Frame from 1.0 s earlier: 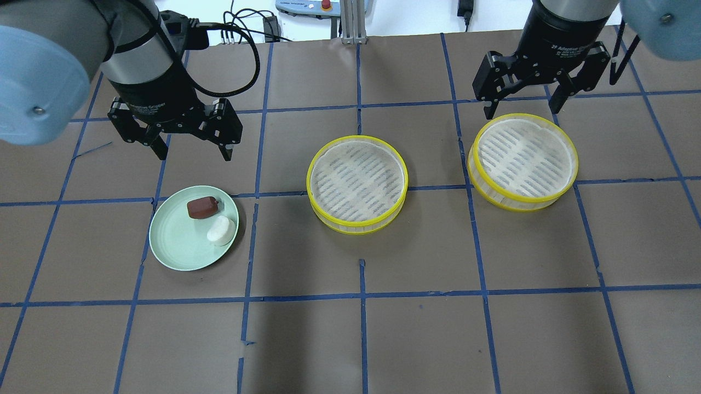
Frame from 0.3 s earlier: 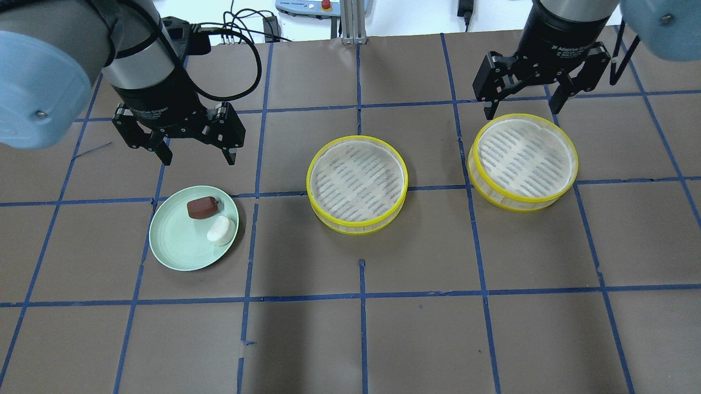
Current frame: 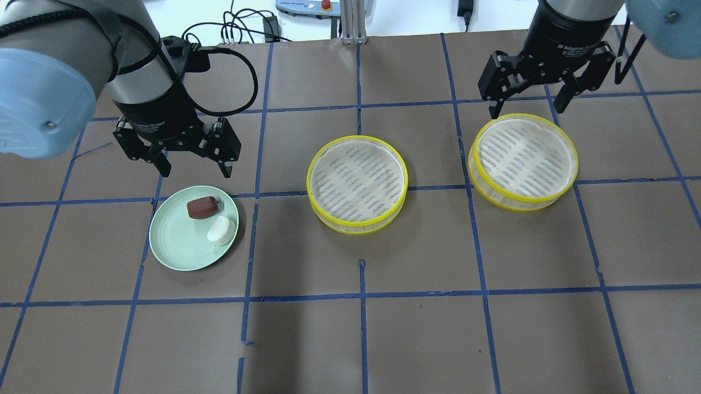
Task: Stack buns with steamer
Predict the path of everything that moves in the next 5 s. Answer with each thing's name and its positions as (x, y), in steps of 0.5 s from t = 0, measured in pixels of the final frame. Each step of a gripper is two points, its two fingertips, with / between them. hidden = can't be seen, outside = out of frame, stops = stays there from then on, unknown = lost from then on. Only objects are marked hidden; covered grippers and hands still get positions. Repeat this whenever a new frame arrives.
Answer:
white bun: (220, 230) (220, 230) (220, 230) (220, 230) (221, 226) (229, 203) (288, 181) (313, 175) (337, 169) (349, 166) hidden
yellow-rimmed steamer basket: (524, 162) (524, 162) (524, 162) (524, 162) (524, 162) (524, 162) (527, 164) (501, 149) (475, 133) (450, 126) (365, 151)
robot's left gripper: (171, 174)/(227, 175) (182, 195)/(224, 200) (204, 206)/(239, 213) (214, 222)/(237, 227) (217, 221)/(223, 222) (221, 197)/(223, 197) (298, 171)/(300, 170) (342, 162)/(349, 155) (317, 163)/(346, 136) (243, 154)/(282, 151) (196, 185)/(231, 193)
robot's right gripper: (495, 116)/(554, 112) (556, 134)/(609, 132) (554, 150)/(599, 146) (559, 153)/(600, 150) (557, 159)/(596, 156) (562, 162)/(583, 161) (573, 159)/(576, 158) (580, 143)/(584, 142) (558, 130)/(562, 130) (470, 134)/(474, 135) (414, 159)/(418, 159)

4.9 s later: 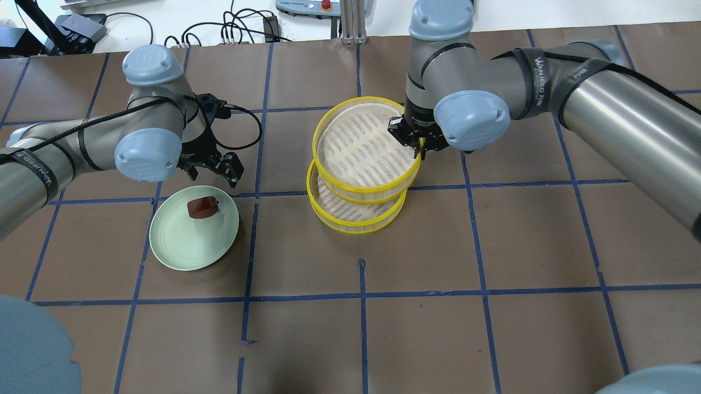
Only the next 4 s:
brown bun: (203, 207) (204, 210) (204, 204) (215, 191) (284, 159) (317, 150) (343, 143) stops
yellow-rimmed steamer basket: (366, 150) (357, 161) (357, 165) (357, 168) stops
robot's left gripper: (197, 180)/(233, 187) (201, 206)/(229, 216) (206, 207)/(217, 211) (216, 183)/(220, 182) (287, 149)/(289, 146) (332, 140)/(339, 120) (303, 156)/(328, 120) (220, 150)/(263, 142) (194, 142)/(247, 137)
robot's right gripper: (418, 156)/(421, 157) (407, 166)/(411, 167) (408, 170)/(412, 170) (408, 176)/(412, 177) (406, 176)/(415, 177) (430, 138)/(474, 142) (491, 112)/(548, 113) (486, 116)/(547, 117) (484, 116)/(545, 117)

